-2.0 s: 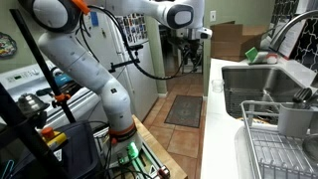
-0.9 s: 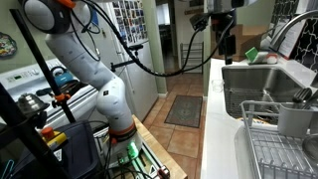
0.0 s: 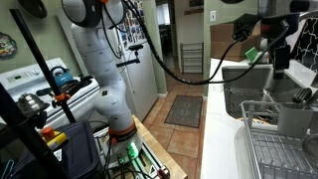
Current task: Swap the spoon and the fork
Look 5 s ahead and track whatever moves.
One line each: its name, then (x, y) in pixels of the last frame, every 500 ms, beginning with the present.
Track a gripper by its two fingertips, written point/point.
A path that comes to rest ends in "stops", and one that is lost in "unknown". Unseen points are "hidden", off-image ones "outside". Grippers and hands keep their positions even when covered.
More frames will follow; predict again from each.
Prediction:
metal spoon: (295, 108) (295, 108) (295, 108) (297, 102) (299, 96) (304, 89) (309, 84) hidden hidden hidden hidden
metal fork: (300, 107) (300, 107) (300, 107) (302, 102) (305, 96) (309, 89) (313, 84) hidden hidden hidden hidden
gripper: (278, 79)/(273, 65) (300, 94)/(293, 79) (305, 101)/(301, 91) (305, 96)/(304, 94) (309, 89)/(308, 88) (316, 68)/(316, 66) outside outside outside outside outside

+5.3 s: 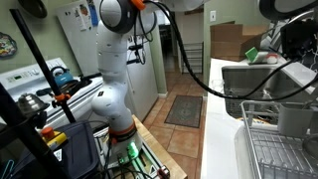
metal spoon: hidden hidden hidden hidden hidden hidden hidden hidden hidden (293, 91) (292, 105)
gripper: outside outside outside outside outside outside outside outside (301, 60)/(302, 59) (303, 78)/(304, 77) (299, 92)/(304, 86)

